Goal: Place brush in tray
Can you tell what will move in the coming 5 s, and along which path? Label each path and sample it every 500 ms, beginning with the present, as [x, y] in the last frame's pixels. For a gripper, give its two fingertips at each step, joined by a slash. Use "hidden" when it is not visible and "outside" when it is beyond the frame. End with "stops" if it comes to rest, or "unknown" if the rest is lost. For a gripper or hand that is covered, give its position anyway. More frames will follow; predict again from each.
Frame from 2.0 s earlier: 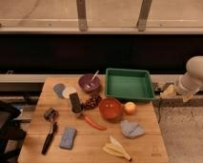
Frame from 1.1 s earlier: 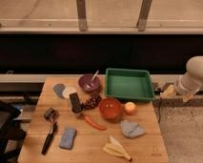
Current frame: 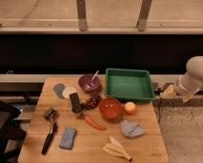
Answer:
robot's right gripper: [165, 96]/[186, 99] [164, 96]/[185, 99] [147, 96]/[166, 94] [124, 94]/[142, 90] [124, 94]/[142, 90] [121, 94]/[139, 89] [98, 95]/[116, 86] [74, 101]/[91, 88] [74, 101]/[91, 88] [65, 103]/[81, 89] [55, 108]/[70, 93]

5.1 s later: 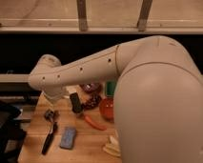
robot's right gripper: [54, 110]/[69, 94] [49, 115]/[63, 99] [45, 116]/[59, 100] [42, 124]/[54, 107] [41, 128]/[54, 112] [45, 128]/[59, 113] [47, 128]/[61, 114] [46, 129]/[61, 116] [46, 130]/[60, 117] [51, 126]/[58, 120] [53, 124]/[54, 123]

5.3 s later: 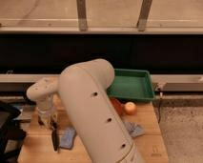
black-handled dish brush: [50, 131] [48, 126] [47, 112] [54, 94] [71, 79] [79, 76] [81, 75] [91, 68] [103, 64] [111, 65] [113, 65]
robot's right gripper: [53, 124]/[54, 123] [51, 120]/[52, 119] [46, 107]/[47, 106] [55, 86]/[56, 85] [74, 73]/[76, 72] [84, 70]/[86, 70] [85, 70]/[86, 69] [95, 62]/[96, 62] [108, 59]/[110, 59] [118, 62]/[120, 62] [119, 62]/[120, 63]

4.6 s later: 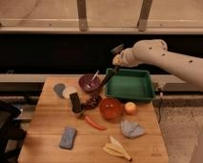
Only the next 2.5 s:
black-handled dish brush: [113, 66] [114, 65] [117, 67] [120, 70] [121, 73] [119, 75]
robot's right gripper: [118, 62]/[120, 63] [119, 62]/[120, 63] [124, 64]/[125, 65] [124, 66]/[126, 66] [124, 71]/[125, 71] [121, 74]/[122, 74]

